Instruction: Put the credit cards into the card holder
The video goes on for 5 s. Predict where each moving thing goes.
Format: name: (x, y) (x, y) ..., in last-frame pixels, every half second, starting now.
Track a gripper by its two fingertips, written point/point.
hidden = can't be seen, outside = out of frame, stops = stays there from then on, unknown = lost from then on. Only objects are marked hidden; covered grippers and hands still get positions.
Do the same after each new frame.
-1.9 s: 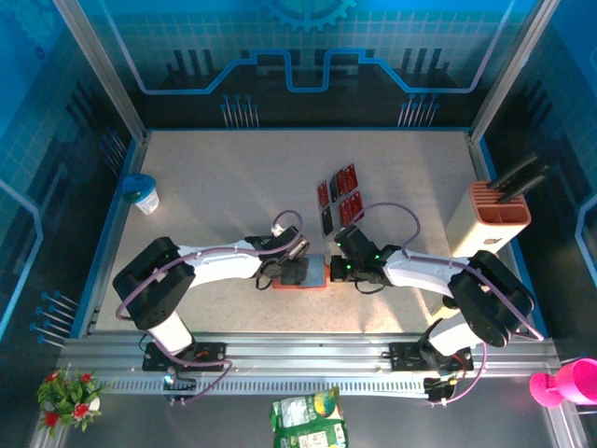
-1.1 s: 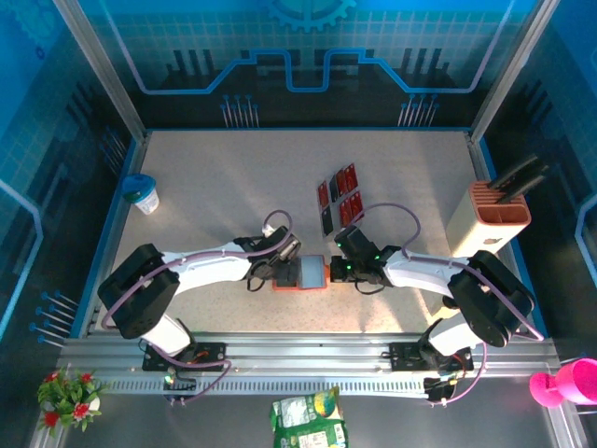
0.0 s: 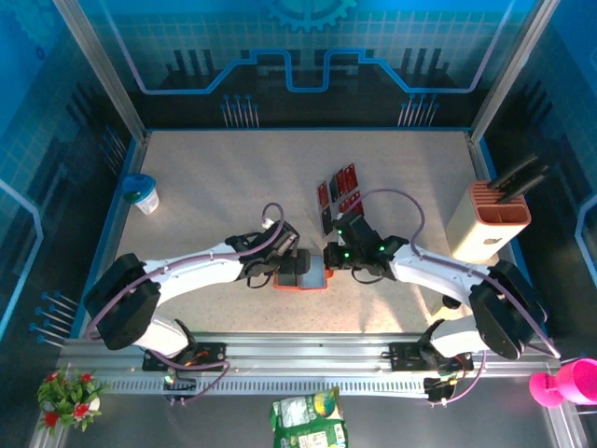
robot's left gripper: (270, 261)/(302, 262) (272, 266)/(303, 268) (273, 267)/(304, 269) (269, 272)/(300, 275) (269, 272)/(297, 275) (269, 273)/(295, 275) (269, 273)/(292, 275) (269, 273)/(292, 274) (269, 273)/(293, 275) (255, 265)/(286, 263) (239, 268)/(270, 263)
robot's right gripper: (327, 258)/(327, 258) (318, 262)/(319, 262) (313, 264)/(313, 264) (311, 264)/(311, 264) (313, 259)/(317, 260) (312, 261)/(319, 262) (310, 262)/(318, 263) (306, 261)/(312, 262) (304, 261)/(309, 262) (287, 251)/(299, 253) (266, 254)/(279, 255)

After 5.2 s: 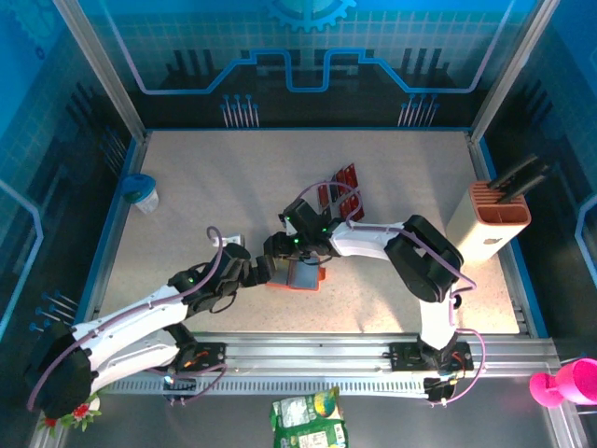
orange card holder with clear sleeves: (293, 270) (293, 270) (293, 270) (293, 270) (296, 271) (307, 270) stops
robot's left gripper: (238, 270)/(268, 264) (237, 274)/(268, 268) (240, 276)/(271, 270) (242, 274)/(273, 269) (248, 271)/(278, 266) (253, 273)/(283, 269) stops
robot's right gripper: (266, 255)/(279, 257) (266, 255)/(278, 257) (285, 248)/(298, 250) (318, 267)/(333, 265) (332, 269)/(333, 269) (341, 267)/(346, 266) (336, 231)/(347, 230) (325, 218)/(335, 216) (326, 220)/(335, 217) (326, 223)/(335, 220) (321, 225)/(327, 223)

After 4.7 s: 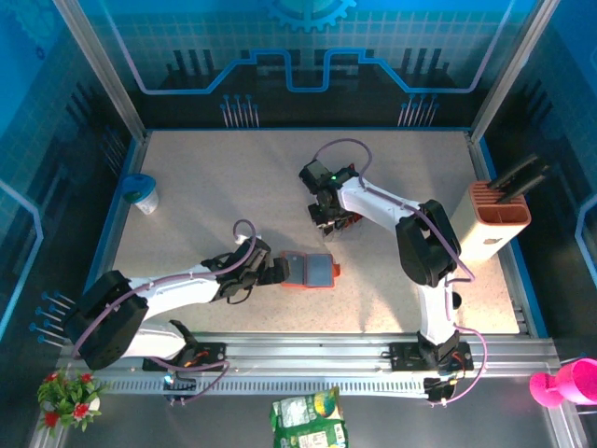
black credit card: (326, 220) (326, 220) (326, 220) (326, 220) (325, 220) (324, 219) (326, 216) (324, 223) (325, 253) (315, 257) (313, 259)
robot's right gripper: (324, 224)/(331, 221) (321, 224)/(329, 221) (325, 219)/(334, 216) (324, 223)/(332, 220) (323, 223)/(329, 221) (325, 220)/(327, 220) (327, 215)/(327, 215) (328, 221)/(328, 221) (329, 253)/(329, 253) (319, 257)/(320, 257) (319, 259)/(319, 259)

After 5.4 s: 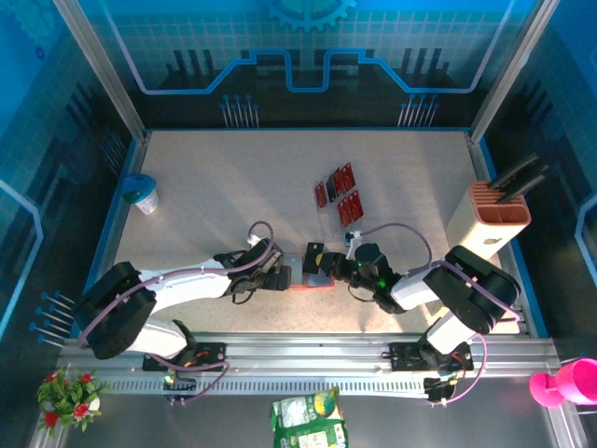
robot's right gripper: (319, 259)/(319, 259) (319, 262)/(319, 262) (316, 263)/(316, 264) (316, 265)/(316, 265) (312, 268)/(312, 268) (310, 270)/(310, 270) (312, 267)/(313, 267) (310, 262)/(310, 262) stops

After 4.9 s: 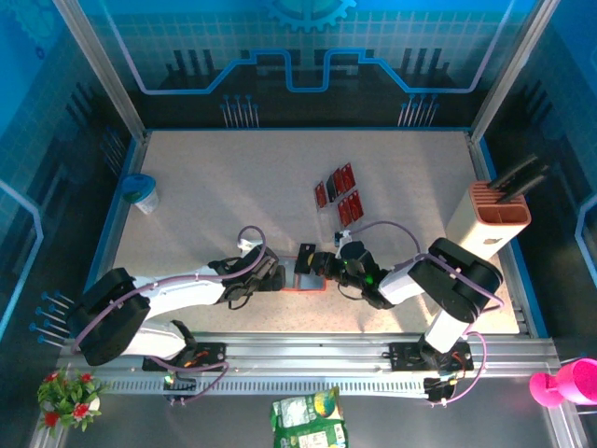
orange card holder with clear sleeves: (298, 273) (297, 274) (295, 276) (295, 276) (295, 276) (299, 276) (307, 276) stops
black credit card: (305, 259) (302, 261) (299, 265) (310, 264) (321, 264) (333, 264) (341, 258) (335, 253) (324, 259) (320, 262) (321, 263)
robot's left gripper: (245, 276)/(276, 276) (245, 276)/(276, 276) (245, 276)/(276, 275) (245, 277)/(277, 277) (258, 275)/(289, 275) (266, 275)/(296, 274) (270, 271)/(300, 271) (267, 267)/(298, 269) (260, 268)/(292, 272) (259, 269)/(290, 274) (258, 271)/(289, 276)
robot's right gripper: (311, 260)/(311, 260) (308, 263)/(308, 263) (305, 266)/(306, 266) (313, 264)/(313, 264) (324, 265)/(324, 265) (338, 264)/(338, 264) (350, 262)/(350, 262) (341, 248)/(341, 249) (325, 257)/(325, 257) (325, 263)/(325, 263) (326, 264)/(327, 264)

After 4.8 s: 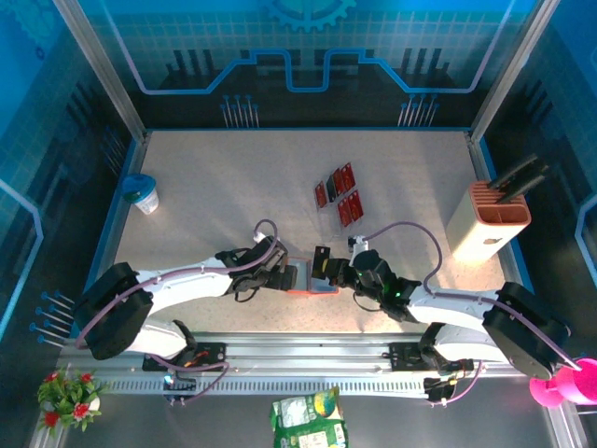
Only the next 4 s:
black credit card: (321, 262) (321, 264) (316, 265) (315, 267) (314, 270) (310, 272) (307, 273) (306, 267) (306, 262)
robot's right gripper: (326, 263)/(326, 264) (326, 265)/(326, 265) (322, 266)/(322, 266) (321, 269)/(321, 269) (320, 271)/(321, 271) (317, 273)/(318, 274) (312, 274)/(313, 274) (312, 271)/(312, 271) (310, 259)/(310, 259)

